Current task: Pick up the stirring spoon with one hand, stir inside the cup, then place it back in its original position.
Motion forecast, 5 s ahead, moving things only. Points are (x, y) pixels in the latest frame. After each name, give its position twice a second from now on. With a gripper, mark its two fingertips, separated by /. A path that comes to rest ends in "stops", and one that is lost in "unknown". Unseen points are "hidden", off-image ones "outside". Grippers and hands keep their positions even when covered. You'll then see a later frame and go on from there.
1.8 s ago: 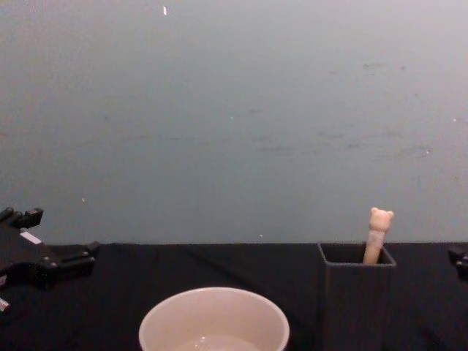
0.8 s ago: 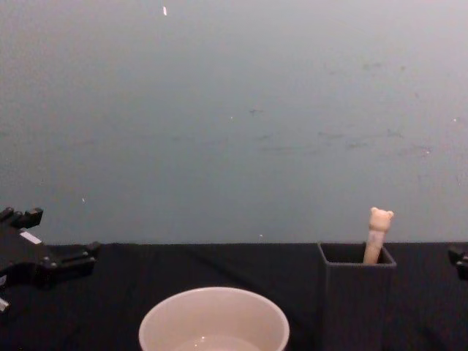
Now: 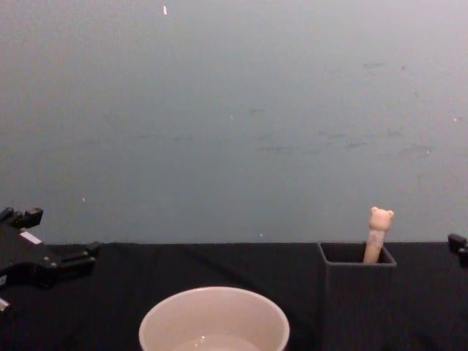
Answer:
spoon with bear-shaped handle: (365, 282) (365, 282) (365, 282) (365, 282) (365, 282) (365, 282) (365, 282) (366, 282) (368, 282) (367, 282) (373, 230)
robot's right gripper: (457, 242)/outside (440, 230)/outside (392, 227)/(435, 207) (365, 226)/(406, 213) (355, 232)/(396, 220) (353, 230)/(393, 219) (353, 230)/(393, 219) (361, 227)/(385, 220) (371, 225)/(380, 223) (369, 225)/(378, 222) (384, 168)/(393, 168)

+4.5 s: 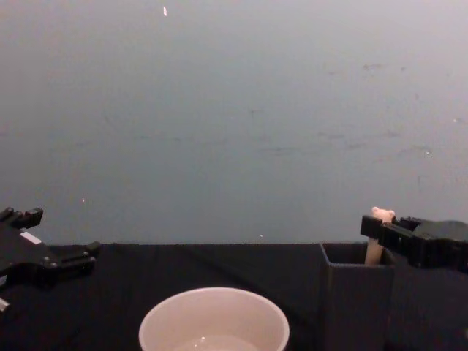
spoon with bear-shaped handle: (367, 282) (373, 230) (354, 189) (328, 151) (265, 202) (241, 252) (212, 288) (198, 279) (207, 264) (230, 274) (211, 303)
robot's right gripper: (369, 225)/(378, 222) (384, 168)/(393, 168) (398, 97)/(406, 99) (347, 85)/(355, 88) (271, 134)/(280, 133) (233, 184)/(242, 179) (202, 221)/(210, 213) (167, 222)/(177, 215) (197, 196)/(207, 190) (229, 206)/(238, 200) (198, 235)/(207, 227)

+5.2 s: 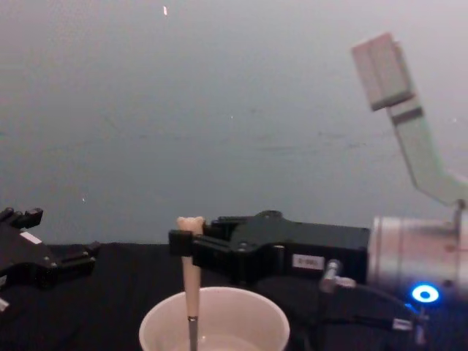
spoon with bear-shaped handle: (192, 311) (196, 280) (195, 292) (193, 303) (195, 311) (206, 306) (217, 301) (227, 284) (240, 225) (278, 183) (324, 153)
robot's right gripper: (178, 240)/(188, 232) (185, 214)/(195, 208) (224, 213)/(233, 207) (214, 241)/(223, 234) (172, 235)/(182, 228) (205, 201)/(215, 195) (236, 218)/(245, 211) (212, 207)/(222, 201) (235, 159)/(245, 156) (282, 110)/(292, 109) (332, 82)/(341, 83)

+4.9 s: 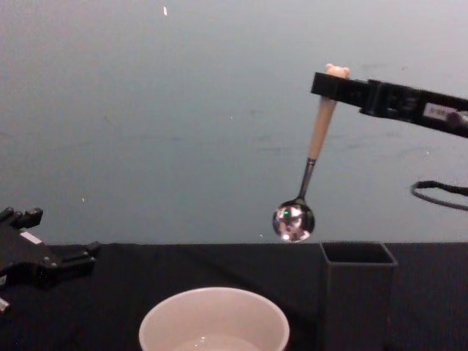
spoon with bear-shaped handle: (314, 154) (364, 146) (362, 195) (360, 237) (358, 268) (362, 272) (363, 275) (363, 276) (364, 277) (366, 279) (367, 281)
robot's right gripper: (323, 85)/(333, 85) (375, 78)/(384, 78) (368, 129)/(378, 128) (359, 177)/(368, 176) (356, 207)/(365, 205) (360, 214)/(370, 212) (363, 216)/(372, 215) (363, 216)/(372, 214) (358, 215)/(374, 213) (347, 216)/(383, 212) (353, 190)/(399, 184)

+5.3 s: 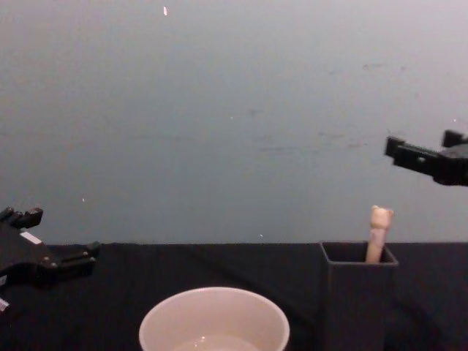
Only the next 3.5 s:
robot's right gripper: (395, 147)/(451, 138) (428, 246)/outside (434, 263)/outside stops

